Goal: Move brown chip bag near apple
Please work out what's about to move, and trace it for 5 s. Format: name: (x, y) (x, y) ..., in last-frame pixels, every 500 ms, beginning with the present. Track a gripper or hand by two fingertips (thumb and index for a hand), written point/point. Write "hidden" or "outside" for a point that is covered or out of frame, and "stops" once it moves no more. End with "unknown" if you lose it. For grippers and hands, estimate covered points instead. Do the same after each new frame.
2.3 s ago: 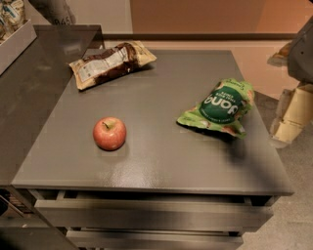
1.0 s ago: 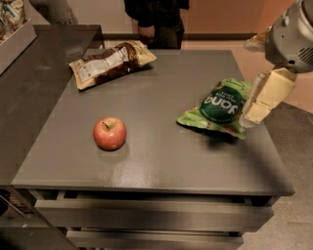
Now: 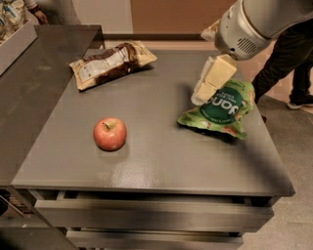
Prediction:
robot gripper: (196, 102)/(203, 36) (182, 94)/(192, 33) (172, 87)/(185, 31) (167, 81)/(183, 32) (159, 78)/(178, 35) (151, 77)/(174, 38) (146, 77)/(169, 40) (141, 75)/(163, 41) (135, 73)/(156, 41) (130, 73)/(151, 42) (127, 74)/(146, 45)
second passerby's right hand: (43, 23)/(47, 24) (90, 22)/(93, 23) (141, 23)/(145, 24) outside outside outside outside outside outside outside outside

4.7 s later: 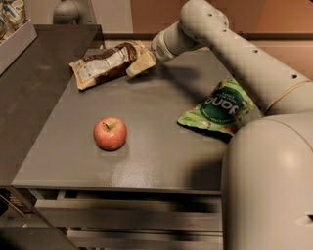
brown chip bag: (111, 64) (110, 64) (110, 63) (112, 64) (113, 69) (112, 77) (112, 85) (110, 93) (109, 100) stops
robot gripper: (129, 73)/(149, 43) (128, 73)/(144, 47) (131, 69)/(137, 54) (133, 65)/(137, 56) (135, 68)/(138, 61) (136, 76)/(139, 69) (138, 83)/(141, 76) (139, 94)/(142, 86) (139, 101)/(142, 93) (139, 103)/(143, 95) (141, 116)/(147, 84)

